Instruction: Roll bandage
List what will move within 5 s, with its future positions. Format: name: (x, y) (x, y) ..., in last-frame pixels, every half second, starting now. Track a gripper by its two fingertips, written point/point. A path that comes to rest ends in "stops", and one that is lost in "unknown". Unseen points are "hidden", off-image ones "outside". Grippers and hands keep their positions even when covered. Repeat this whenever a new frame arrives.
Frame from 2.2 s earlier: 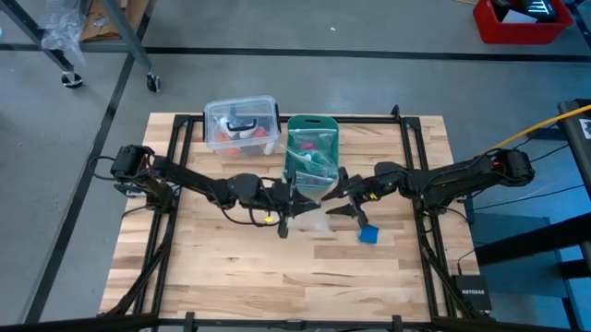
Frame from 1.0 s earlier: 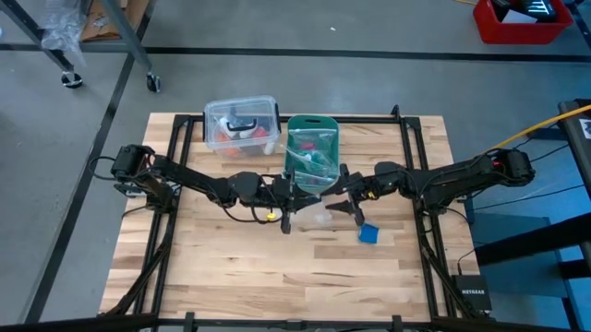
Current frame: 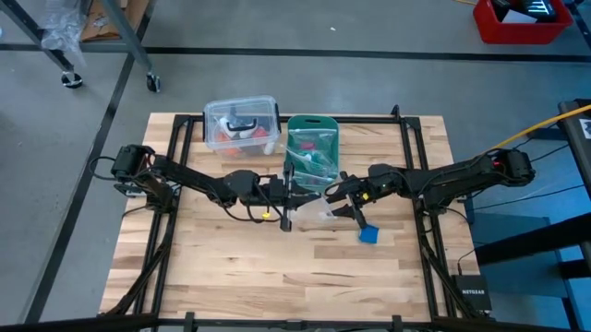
clear plastic bag: (313, 207) (310, 206) (308, 201) (305, 187) (308, 183) (311, 180) (318, 181) (325, 183) (340, 193) (352, 196) (353, 194)
robot's left gripper: (321, 196)/(321, 196) (321, 196)/(321, 196) (318, 185)/(319, 192) (314, 192)/(315, 202) (319, 196)/(320, 202) (320, 197)/(321, 201) (320, 189)/(321, 192) (324, 183)/(325, 185) (334, 206)/(334, 208) (337, 215)/(337, 217) (338, 224)/(339, 232)
robot's right gripper: (327, 214)/(324, 204) (326, 209)/(325, 208) (324, 203)/(324, 203) (324, 180)/(324, 180) (319, 162)/(319, 162) (324, 163)/(324, 163) (349, 163)/(349, 163) (368, 192)/(368, 192) (368, 188)/(368, 188) (389, 195)/(389, 195) (384, 188)/(384, 188)

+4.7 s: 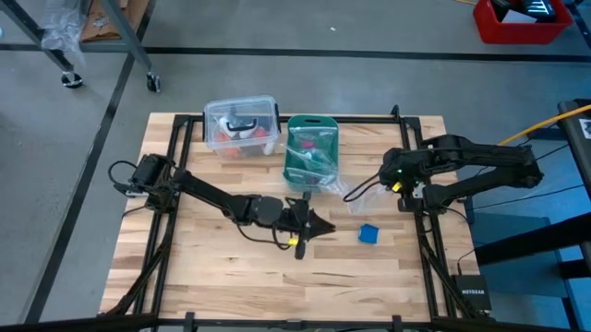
robot's left gripper: (336, 227)/(335, 229) (350, 227)/(351, 237) (352, 227)/(356, 233) (351, 232)/(356, 237) (360, 239)/(364, 244) (361, 241)/(365, 246) (359, 248)/(363, 253) (358, 237)/(362, 242) (358, 237)/(362, 242) (358, 241)/(362, 246) (359, 242)/(363, 247)
robot's right gripper: (388, 190)/(388, 190) (382, 189)/(382, 189) (382, 189)/(382, 189) (378, 190)/(378, 190) (373, 192)/(373, 192) stops

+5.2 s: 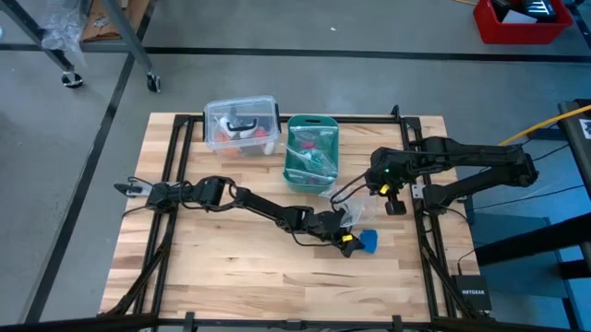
clear plastic bag: (350, 204) (350, 205) (350, 205) (348, 203) (339, 197) (338, 192) (342, 188) (344, 189) (346, 192) (351, 200) (353, 205)
robot's left gripper: (358, 244)/(362, 249) (357, 247)/(359, 250) (358, 249)/(358, 249) (361, 269)/(361, 269) (358, 285)/(357, 286) (366, 211)/(368, 223) (351, 180)/(358, 191) (337, 185)/(344, 195) (337, 187)/(341, 193) (340, 187)/(344, 192) (334, 195)/(335, 197)
robot's right gripper: (371, 195)/(371, 195) (371, 195)/(371, 195) (371, 195)/(371, 195) (371, 196)/(371, 196) (366, 180)/(366, 180) (365, 178)/(365, 178) (365, 174)/(365, 174) (362, 172)/(362, 172) (361, 180)/(361, 180) (363, 196)/(363, 196) (363, 198)/(363, 198)

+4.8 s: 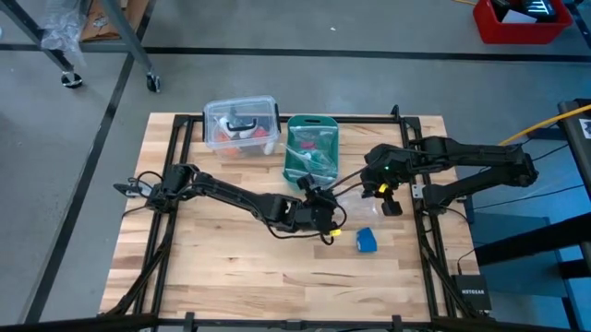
blue bandage roll: (367, 240) (367, 240) (367, 240) (367, 240) (367, 240) (367, 240) (364, 240) (360, 240) (357, 240) (354, 236) (342, 222)
clear plastic bag: (355, 205) (352, 205) (329, 208) (301, 212) (288, 213) stops
robot's left gripper: (334, 190)/(337, 195) (334, 198)/(334, 198) (312, 189)/(312, 189) (282, 196)/(282, 196) (262, 207)/(262, 207) stops
robot's right gripper: (363, 198)/(363, 198) (363, 199)/(362, 196) (350, 205)/(345, 195) (363, 200)/(358, 189) (387, 239)/(380, 230) (384, 255)/(380, 245) (377, 256)/(374, 247) (361, 252)/(360, 242) (363, 254)/(362, 246) (360, 247)/(360, 245) (341, 234)/(341, 233)

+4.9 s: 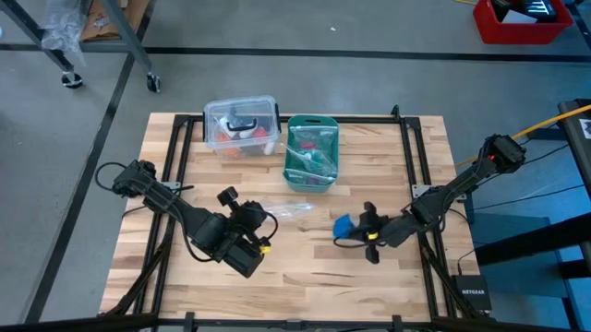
blue bandage roll: (344, 227) (334, 205) (327, 201) (319, 209) (320, 213) (322, 211) (322, 209) (314, 215) (315, 223) (322, 228) (329, 232)
clear plastic bag: (284, 212) (295, 210) (314, 207) (308, 205) (308, 205) (311, 203) (303, 203) (298, 216) (303, 226) (314, 229) (327, 231)
robot's left gripper: (263, 207)/(263, 207) (276, 206)/(276, 206) (299, 206)/(299, 206) (307, 202)/(307, 202) (309, 202)/(309, 202) (317, 214)/(317, 214) (320, 216)/(320, 216) (326, 220)/(326, 220) stops
robot's right gripper: (347, 237)/(347, 237) (336, 217)/(336, 216) (328, 212)/(328, 211) (322, 220)/(322, 220) (323, 225)/(323, 224) (324, 217)/(324, 217) (324, 216)/(324, 215) (311, 220)/(311, 218) (311, 237)/(310, 229) (323, 243)/(321, 232) (346, 259)/(339, 248)

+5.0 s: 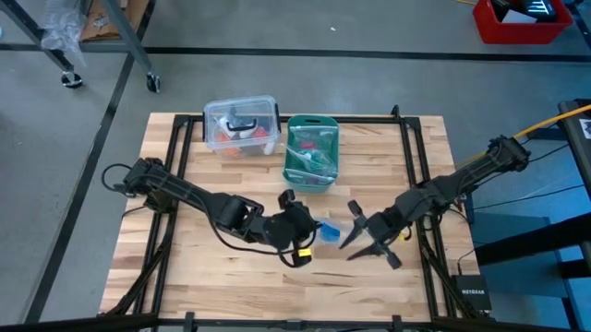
blue bandage roll: (329, 232) (304, 207) (245, 179) (281, 201) (302, 222) (300, 230) (301, 225) stops
clear plastic bag: (327, 231) (313, 207) (258, 180) (282, 200) (297, 218) stops
robot's left gripper: (322, 223)/(322, 223) (296, 198)/(296, 198) (241, 172)/(241, 172) (271, 196)/(271, 196) (280, 207)/(280, 207) (280, 213)/(280, 213) stops
robot's right gripper: (346, 259)/(339, 248) (376, 244)/(368, 233) (398, 177)/(397, 165) (378, 188)/(378, 177) (340, 211)/(340, 201) (332, 221)/(331, 210) (327, 227)/(326, 216) (327, 229)/(326, 218) (327, 227)/(326, 220) stops

